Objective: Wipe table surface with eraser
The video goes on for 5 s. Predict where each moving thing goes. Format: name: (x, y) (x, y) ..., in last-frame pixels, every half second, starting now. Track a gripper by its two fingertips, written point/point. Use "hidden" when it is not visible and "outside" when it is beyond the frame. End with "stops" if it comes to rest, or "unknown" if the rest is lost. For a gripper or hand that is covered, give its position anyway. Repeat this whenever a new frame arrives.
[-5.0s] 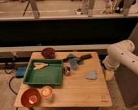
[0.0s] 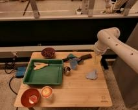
robot's right gripper: (95, 64)/(91, 51) (94, 64)/(90, 51) (92, 63)/(89, 50) (91, 63)/(88, 51) (90, 63)/(88, 51) (89, 63)/(87, 51) (89, 63)/(88, 52) (90, 63)/(89, 56) (91, 63)/(91, 58) (90, 62)/(90, 59) (89, 62)/(88, 52)

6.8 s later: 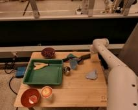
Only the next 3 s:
dark eraser: (85, 57) (85, 57) (85, 57) (86, 58) (88, 60) (90, 62) (89, 64)
robot's right gripper: (90, 59)/(88, 48) (89, 59)/(87, 50) (89, 58)/(88, 55) (90, 57)/(90, 57) (92, 59)/(92, 58) (94, 61)/(93, 60) (92, 62)/(92, 62)

